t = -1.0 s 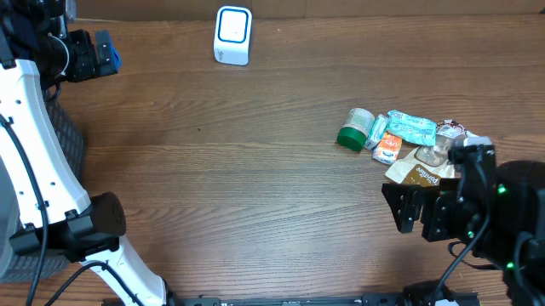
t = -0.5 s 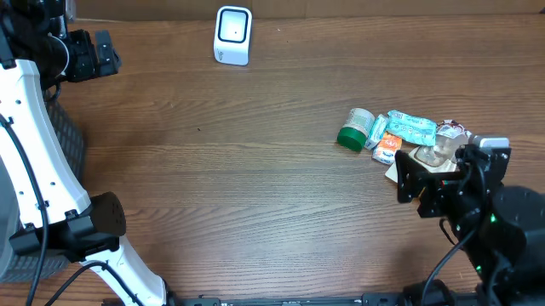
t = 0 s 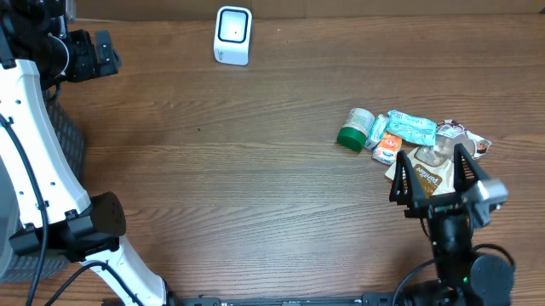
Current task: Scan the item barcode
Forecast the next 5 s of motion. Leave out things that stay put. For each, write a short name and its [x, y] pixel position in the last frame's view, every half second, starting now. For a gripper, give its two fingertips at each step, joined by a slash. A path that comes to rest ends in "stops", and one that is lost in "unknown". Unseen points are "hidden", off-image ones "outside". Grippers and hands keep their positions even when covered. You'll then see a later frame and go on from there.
robot's left gripper: [71, 73]/[121, 61] [71, 73]/[121, 61] [71, 73]/[121, 60] [71, 73]/[121, 61] [71, 73]/[121, 61] [71, 73]/[121, 61] [90, 119]/[146, 112] [88, 103]/[152, 105] [121, 147]/[178, 153] [138, 168]/[187, 172] [145, 175]/[192, 178]
robot's right gripper: [402, 153]/[453, 145] [400, 165]/[448, 156] [378, 171]/[421, 165] [374, 175]/[416, 169] stops

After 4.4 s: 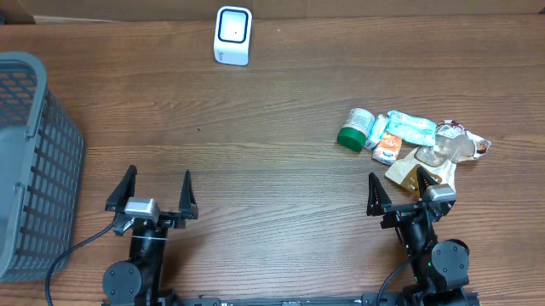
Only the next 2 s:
robot's left gripper: [136, 167]/[186, 171] [145, 175]/[191, 178] stops

